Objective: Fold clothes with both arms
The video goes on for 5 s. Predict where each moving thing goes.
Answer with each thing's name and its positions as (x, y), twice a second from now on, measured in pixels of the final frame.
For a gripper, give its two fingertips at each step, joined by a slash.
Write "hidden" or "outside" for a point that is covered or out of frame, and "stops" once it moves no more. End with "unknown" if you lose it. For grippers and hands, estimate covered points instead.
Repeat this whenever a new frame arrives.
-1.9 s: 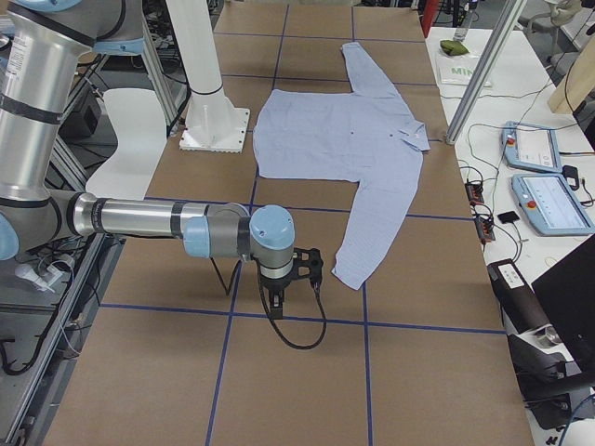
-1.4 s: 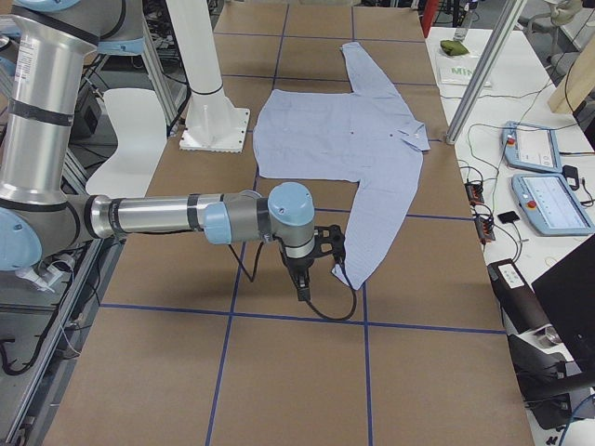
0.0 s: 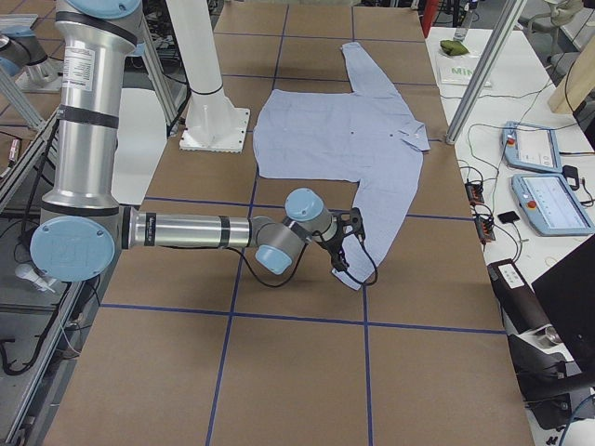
light blue striped shirt: (351, 151) (351, 151) (351, 151) (351, 151) (351, 151) (351, 150) (351, 149) (350, 146) (347, 139) (345, 136) (343, 132)
robot's right gripper: (341, 240)/(346, 267) (342, 253)/(342, 278) (339, 258)/(339, 278) (339, 262)/(338, 278) (339, 262)/(338, 277) (339, 269)/(339, 277) (343, 263)/(343, 263) (364, 206)/(365, 206) (381, 132)/(381, 132) (372, 100)/(372, 100) (361, 92)/(361, 92)

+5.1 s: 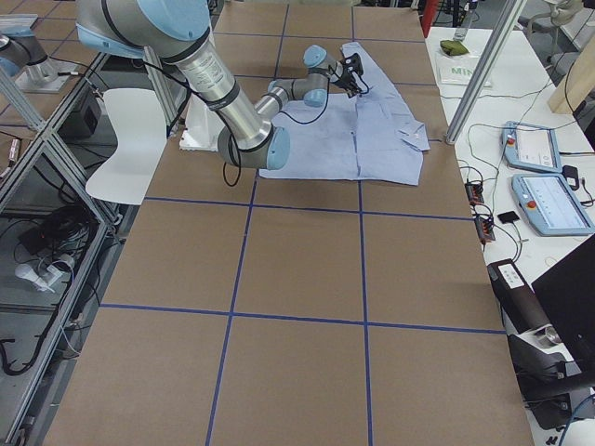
robot's left gripper: outside outside outside outside (348, 1)/(342, 9) (351, 21)/(348, 27) (349, 42)/(347, 46) (347, 46)/(346, 49) (347, 47)/(346, 50) (346, 49)/(346, 49) (352, 53)/(352, 53)
robot's right gripper: (360, 92)/(360, 92) (356, 92)/(356, 94) (355, 85)/(357, 95) (365, 93)/(367, 106) (376, 111)/(383, 127) (379, 146)/(389, 166) (378, 158)/(390, 180) stops

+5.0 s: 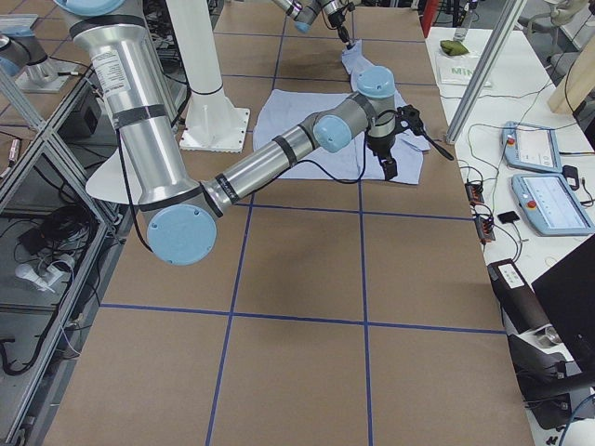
robot's left gripper: (351, 52)/(351, 52) (360, 59)/(360, 59) (364, 81)/(364, 81) (362, 98)/(362, 98) (354, 114)/(354, 114) (351, 126)/(351, 126) (347, 125)/(348, 128) (330, 95)/(327, 101) (320, 77)/(317, 84) (300, 73)/(298, 80) (281, 81)/(280, 90)
robot's right gripper: (377, 156)/(388, 179) (375, 156)/(386, 179) (374, 157)/(385, 179) (374, 157)/(385, 180) (373, 158)/(385, 181) (373, 159)/(384, 182) (372, 158)/(383, 180) (351, 135)/(357, 156) (307, 124)/(307, 143) (276, 132)/(274, 151) (273, 133)/(271, 151)

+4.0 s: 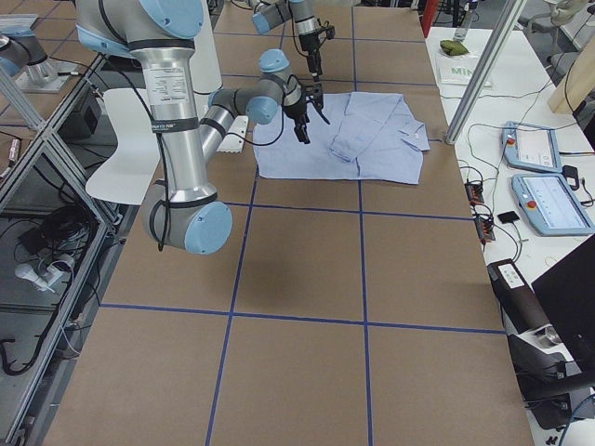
robot's left gripper: (320, 77)/(317, 84) (300, 73)/(298, 80) (281, 81)/(280, 90) (280, 86)/(279, 95) (280, 89)/(280, 96) (280, 90)/(280, 96) (279, 90)/(279, 97) stops
robot's right gripper: (307, 124)/(307, 143) (276, 132)/(274, 151) (273, 133)/(271, 151) (272, 133)/(271, 151) (272, 133)/(271, 151) (272, 133)/(270, 151) (271, 133)/(270, 151) (271, 134)/(270, 152) (271, 135)/(269, 153) (265, 144)/(262, 161) (265, 151)/(262, 167)

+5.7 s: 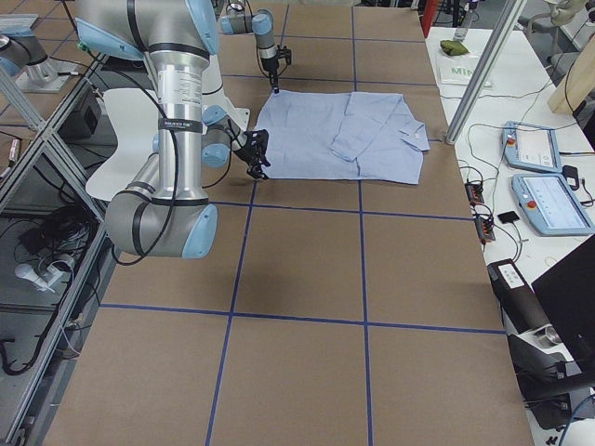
light blue striped shirt: (339, 138) (339, 138) (339, 138) (339, 137) (339, 137) (336, 135) (330, 129) (323, 123) (332, 126) (344, 131) (348, 132)
robot's left gripper: (278, 94)/(278, 95) (278, 94)/(278, 95) (278, 94)/(278, 95) (278, 95)/(278, 95) (278, 95)/(278, 95) (276, 91)/(276, 91) (268, 65)/(268, 65) (276, 40)/(276, 40) (309, 53)/(309, 53) (339, 59)/(339, 59) (365, 76)/(365, 76)
robot's right gripper: (269, 167)/(267, 179) (269, 171)/(267, 181) (267, 171)/(266, 180) (267, 172)/(266, 179) (265, 174)/(265, 176) (265, 168)/(265, 168) (258, 142)/(258, 142) (267, 123)/(267, 123) (311, 124)/(311, 124) (356, 131)/(356, 131) (383, 146)/(383, 147)

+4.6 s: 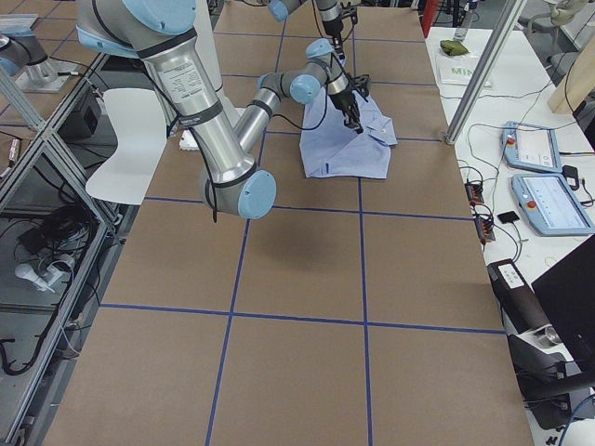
light blue striped shirt: (345, 131) (348, 132) (352, 133) (355, 133) (359, 133) (359, 133) (359, 133) (359, 133) (359, 132) (359, 131) (364, 123)
robot's left gripper: (342, 60)/(342, 61) (367, 77)/(367, 77) (377, 81)/(377, 81) (382, 76)/(381, 77) (377, 72)/(376, 79) (359, 69)/(355, 79) (334, 80)/(330, 87) (325, 90)/(322, 96) (323, 93)/(323, 94) (332, 85)/(332, 85) (370, 74)/(369, 75)
robot's right gripper: (359, 132)/(359, 133) (385, 148)/(385, 148) (392, 155)/(392, 155) (394, 162)/(394, 162) (390, 152)/(390, 162) (384, 144)/(385, 160) (381, 143)/(382, 160) (380, 144)/(382, 160) (380, 144)/(381, 160) (376, 143)/(377, 160) (372, 140)/(373, 157)

